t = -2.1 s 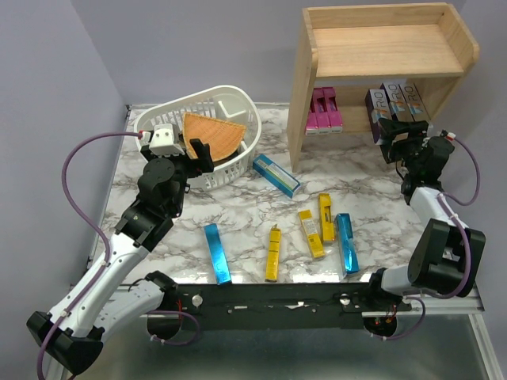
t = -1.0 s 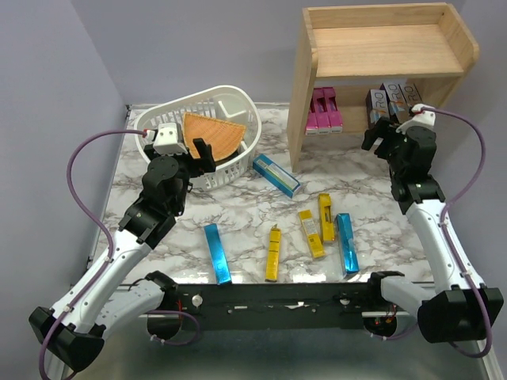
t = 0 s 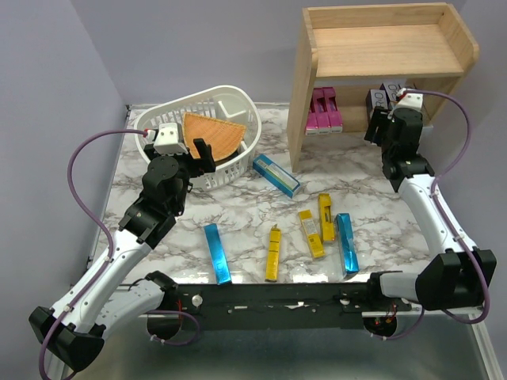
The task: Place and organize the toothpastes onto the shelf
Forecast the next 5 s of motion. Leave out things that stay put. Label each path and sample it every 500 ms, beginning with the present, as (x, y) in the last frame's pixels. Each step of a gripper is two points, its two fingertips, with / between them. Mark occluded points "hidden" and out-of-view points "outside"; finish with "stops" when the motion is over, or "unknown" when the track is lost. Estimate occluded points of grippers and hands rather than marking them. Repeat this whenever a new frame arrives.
robot's right gripper: (374, 125)/(397, 129) (375, 127)/(393, 129) (377, 121)/(397, 122) (380, 115)/(402, 116) (373, 116)/(391, 115) (378, 112)/(392, 112) (377, 115)/(395, 116) (376, 113)/(397, 116) (374, 127)/(393, 133) (372, 124)/(391, 131) (367, 122)/(386, 126)

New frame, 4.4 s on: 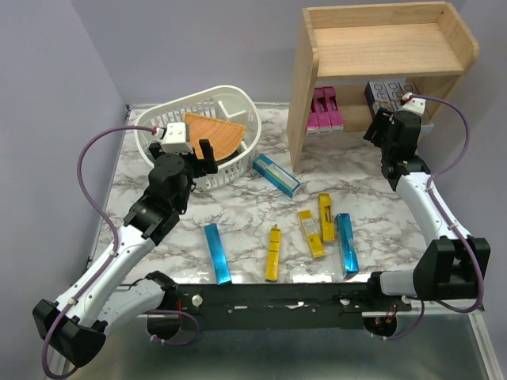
blue toothpaste box: (276, 176) (276, 176) (276, 176) (276, 176) (276, 176) (276, 176) (276, 176) (276, 176) (276, 176) (275, 177) (276, 190)
robot's left gripper: (179, 149)/(210, 147) (180, 149)/(211, 147) (181, 149)/(211, 148) (181, 149)/(212, 148) (181, 149)/(212, 148) (181, 149)/(212, 148) (185, 153)/(215, 152) (181, 166)/(211, 163) (184, 169)/(213, 168) (187, 173)/(216, 173) (191, 176)/(219, 175)
robot's right gripper: (372, 126)/(391, 131) (370, 122)/(389, 127) (353, 119)/(371, 121) (356, 116)/(374, 120) (359, 116)/(378, 120) (356, 113)/(380, 117) (310, 164)/(331, 162) (294, 182)/(315, 181) (282, 175)/(301, 173) (273, 191)/(290, 186) (279, 207)/(290, 202)

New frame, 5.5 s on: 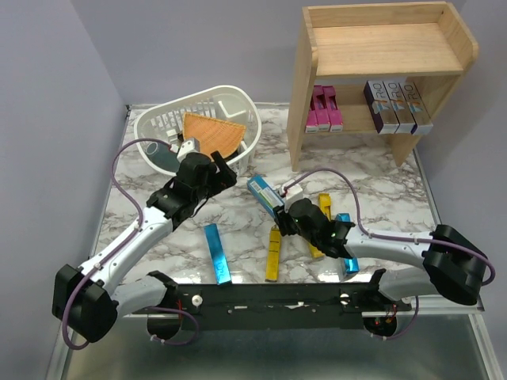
blue toothpaste box: (268, 198) (258, 200) (255, 201) (251, 203) (250, 202) (247, 197) (248, 187) (251, 181) (253, 176) (278, 136) (323, 47)
robot's left gripper: (213, 185)/(235, 174) (232, 188)/(252, 173) (241, 201)/(263, 188) (239, 202)/(259, 190) (246, 197)/(255, 191) (235, 190)/(241, 183) (233, 175)/(238, 169) (236, 169)/(239, 162) (232, 166)/(240, 153) (173, 135)/(196, 121) (146, 152)/(177, 141)
robot's right gripper: (276, 218)/(288, 210) (269, 222)/(281, 213) (268, 223)/(279, 213) (265, 224)/(276, 214) (259, 226)/(275, 212) (261, 211)/(283, 195) (266, 217)/(279, 199) (259, 208)/(270, 196) (262, 197)/(270, 188) (287, 165)/(297, 157) (332, 74)/(349, 67)

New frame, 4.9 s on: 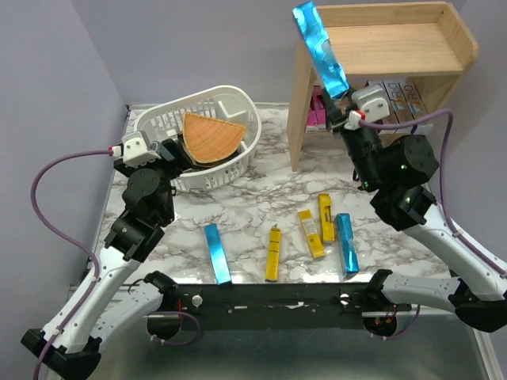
blue toothpaste box: (321, 51) (337, 24) (331, 46) (330, 54) (329, 54) (329, 54) (329, 54) (326, 48) stops
robot's right gripper: (324, 87)/(341, 80) (337, 60)/(350, 51) (325, 76)/(341, 58) (321, 79)/(350, 52) (336, 65)/(378, 49) (328, 61)/(356, 58) (321, 65)/(338, 64) (318, 58)/(336, 58) (317, 57)/(340, 57) (336, 47)/(358, 48) (322, 49)/(336, 51)

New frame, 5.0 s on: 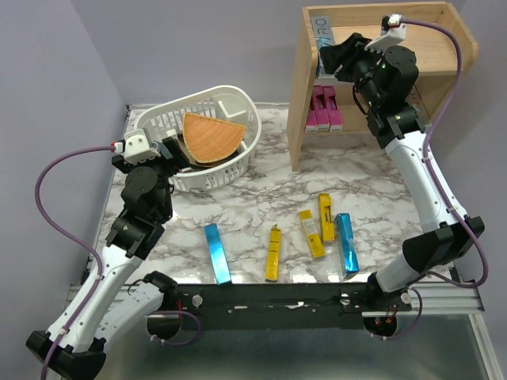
blue toothpaste box: (217, 254) (217, 254) (217, 254) (217, 254) (217, 254) (217, 254) (224, 245) (231, 237) (233, 229) (233, 225) (240, 211)
robot's left gripper: (142, 149)/(174, 139) (142, 150)/(174, 139) (147, 149)/(178, 139) (159, 161)/(189, 153) (160, 192)/(187, 182) (146, 193)/(172, 180) (142, 195)/(166, 179) (143, 193)/(167, 178) (148, 192)/(172, 178) (157, 191)/(180, 179) (171, 182)/(193, 177)
robot's right gripper: (322, 49)/(336, 51) (321, 46)/(333, 48) (329, 61)/(353, 61) (317, 154)/(338, 148) (251, 241)/(267, 224) (220, 275)/(233, 250) (211, 276)/(226, 252) (241, 249)/(258, 232) (252, 242)/(265, 229) (250, 241)/(259, 229) (254, 233)/(262, 224)

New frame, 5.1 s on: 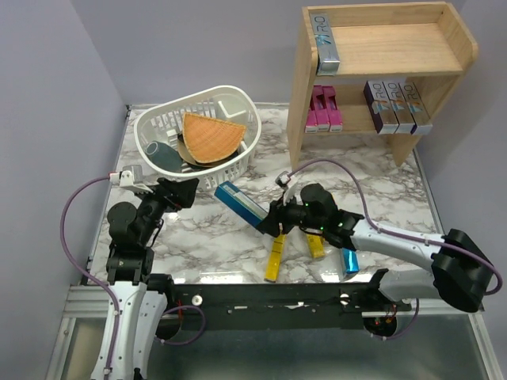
blue toothpaste box: (242, 207) (252, 196) (254, 189) (254, 188) (252, 187) (249, 186) (249, 186) (252, 186) (272, 155) (304, 104) (345, 56)
robot's left gripper: (176, 180)/(197, 177) (205, 174)/(219, 177) (231, 174)/(245, 177) (241, 171)/(252, 171) (241, 171)/(248, 169) (230, 174)/(237, 168) (232, 176)/(239, 169) (235, 177)/(242, 169) (224, 169)/(237, 158) (151, 138)/(176, 129) (153, 146)/(184, 140)
robot's right gripper: (256, 227)/(264, 219) (269, 211)/(271, 209) (271, 209)/(270, 208) (270, 210)/(269, 209) (269, 212)/(268, 210) (271, 210)/(281, 193) (265, 209)/(281, 191) (261, 209)/(272, 195) (268, 203)/(274, 196) (291, 155)/(299, 149) (343, 89)/(351, 91)

